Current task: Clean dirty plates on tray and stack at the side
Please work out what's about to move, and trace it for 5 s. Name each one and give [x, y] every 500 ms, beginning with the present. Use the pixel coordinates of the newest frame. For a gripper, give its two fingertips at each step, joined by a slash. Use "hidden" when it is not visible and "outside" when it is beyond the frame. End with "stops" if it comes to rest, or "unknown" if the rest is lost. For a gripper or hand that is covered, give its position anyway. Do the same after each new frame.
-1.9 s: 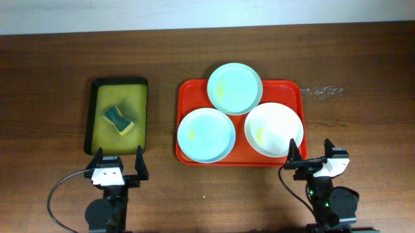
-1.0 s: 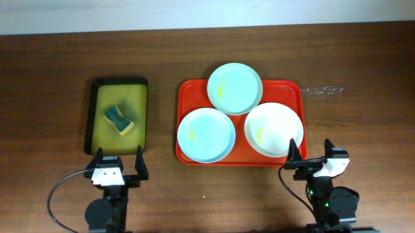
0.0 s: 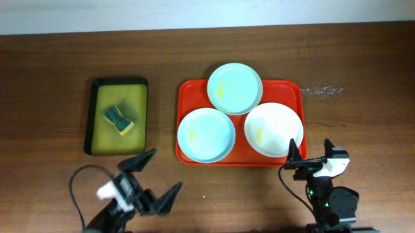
green and yellow sponge: [119, 120] [119, 120] [119, 120] [119, 120] [119, 118] [119, 116] [133, 118] [168, 128] [204, 138] stops
robot's left gripper: [156, 149]/[180, 179] [137, 111]/[170, 135] [101, 106]/[133, 96] [112, 124]/[129, 114] [114, 129]/[134, 117] [116, 115]/[116, 115] [114, 102]/[114, 102] [204, 125]/[204, 125] [204, 129]/[204, 129] stops
robot's right gripper: [291, 139]/[323, 139] [292, 139]/[323, 139] [292, 139]/[323, 139] [292, 139]/[323, 139] [292, 139]/[323, 139] [292, 139]/[323, 139] [292, 139]/[323, 139] [292, 139]/[323, 139] [292, 139]/[323, 139] [287, 136]/[309, 129] [257, 122]/[270, 125]

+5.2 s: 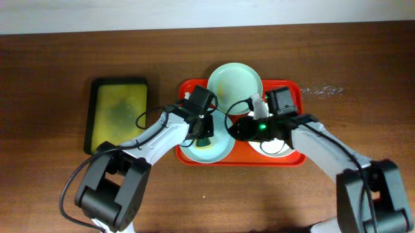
green and yellow sponge: [203, 138] [202, 138] [205, 140] [202, 140] [200, 140] [194, 137] [208, 136] [206, 136] [196, 136] [147, 127] [122, 124]
light blue plate: [206, 135] [206, 135] [206, 135] [206, 135] [207, 135] [207, 135] [207, 135] [207, 135] [207, 135] [215, 108] [220, 99]
robot's left gripper: [203, 130]/[203, 130] [203, 130]/[203, 130] [208, 132]/[208, 132] [192, 129]/[192, 129] [203, 132]/[203, 132] [192, 124]/[192, 124] [200, 131]/[200, 131] [209, 128]/[209, 128] [185, 134]/[185, 134] [123, 114]/[123, 114] [115, 117]/[115, 117]
robot's right gripper: [230, 133]/[240, 135] [228, 136]/[239, 136] [233, 136]/[233, 136] [234, 139]/[234, 139] [235, 140]/[235, 140] [235, 140]/[235, 140] [235, 140]/[235, 140] [235, 140]/[235, 140] [235, 140]/[235, 140] [250, 108]/[250, 108] [244, 75]/[244, 75]

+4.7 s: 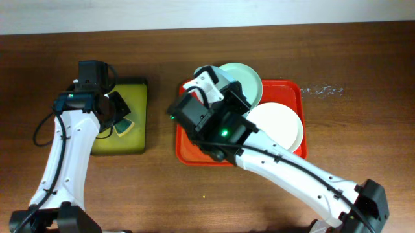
green and yellow sponge: [121, 124] [123, 124] [124, 125] [124, 124] [124, 123] [124, 123] [135, 122] [128, 118] [121, 110] [149, 112] [199, 129]
light blue plate: [220, 90] [220, 104] [274, 82] [318, 90] [333, 101] stops
pale green plate: [235, 89] [235, 89] [235, 89] [235, 89] [235, 89] [225, 98] [206, 128] stops
robot's left gripper: [115, 116]/[115, 116] [117, 117]/[117, 117] [118, 117]/[118, 117] [118, 115]/[118, 115] [118, 115]/[118, 115] [119, 115]/[119, 115] [130, 112]/[130, 112] [136, 113]/[136, 113] [118, 120]/[118, 120] [165, 100]/[165, 100] [186, 121]/[186, 121]
robot's right gripper: [243, 86]/[243, 86] [241, 96]/[241, 96] [260, 79]/[261, 79] [354, 106]/[356, 108] [271, 68]/[295, 70] [254, 89]/[260, 89] [230, 120]/[234, 119] [232, 122]/[232, 122] [232, 124]/[233, 124] [231, 125]/[231, 125] [234, 129]/[234, 129]

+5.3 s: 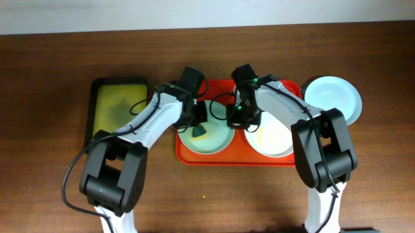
green and yellow sponge: [198, 128] [180, 133] [151, 128] [126, 123] [126, 123] [139, 122] [151, 121] [151, 122] [151, 122] [158, 120] [195, 122]
pale green plate: [206, 127] [211, 121] [226, 105] [247, 88] [306, 90] [334, 100] stops
white plate: [274, 129] [274, 129] [274, 129] [274, 129] [274, 129] [274, 129] [274, 129] [274, 129] [255, 124] [243, 126] [211, 130]
robot's left gripper: [197, 120]/[197, 120] [179, 121]/[179, 121] [120, 116]/[120, 116] [120, 116]/[120, 116] [120, 116]/[120, 116] [125, 114]/[125, 114] [149, 112]/[149, 112] [149, 112]/[149, 112] [149, 112]/[149, 112] [151, 111]/[151, 111] [201, 107]/[201, 107]
robot's right gripper: [235, 129]/[235, 129] [236, 129]/[236, 129] [258, 103]/[258, 103] [245, 87]/[245, 87] [363, 105]/[363, 105] [316, 98]/[341, 117] [286, 116]/[308, 117] [286, 140]/[304, 149] [271, 131]/[291, 133] [270, 124]/[270, 124] [239, 131]/[239, 131]

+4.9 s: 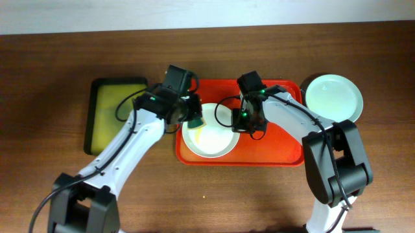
green and yellow sponge: [195, 120] [196, 134] [207, 137] [186, 130] [149, 126] [126, 122] stops
white plate: [211, 130] [210, 130] [209, 130] [208, 130] [209, 130] [229, 122] [263, 98] [278, 79] [308, 86] [333, 98] [333, 98]
robot's left gripper: [193, 108]/[193, 108] [188, 126]/[188, 126] [207, 128]/[207, 128] [178, 121]/[178, 121] [117, 111]/[117, 111] [99, 102]/[124, 85] [95, 103]/[124, 84] stops
robot's right gripper: [239, 131]/[239, 131] [239, 131]/[239, 131] [237, 132]/[237, 132] [236, 132]/[236, 132] [238, 132]/[238, 132] [247, 128]/[248, 128] [301, 79]/[301, 79] [287, 74]/[287, 74] [347, 88]/[348, 89] [341, 102]/[366, 119] [329, 137]/[364, 156]

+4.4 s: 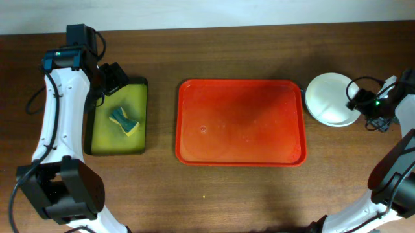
robot's left gripper: [95, 103]/[124, 84] [95, 103]/[124, 84] [95, 103]/[124, 84] [95, 103]/[123, 84] [95, 103]/[123, 84] [95, 103]/[123, 84] [95, 103]/[123, 84] [95, 103]/[124, 84] [94, 108]/[131, 103] [108, 144]/[145, 148] [95, 149]/[130, 142]
robot's right gripper: [344, 100]/[365, 115] [330, 134]/[365, 152] [324, 131]/[359, 148] [300, 161]/[336, 161] [292, 143]/[324, 143] [293, 138]/[322, 140] stops

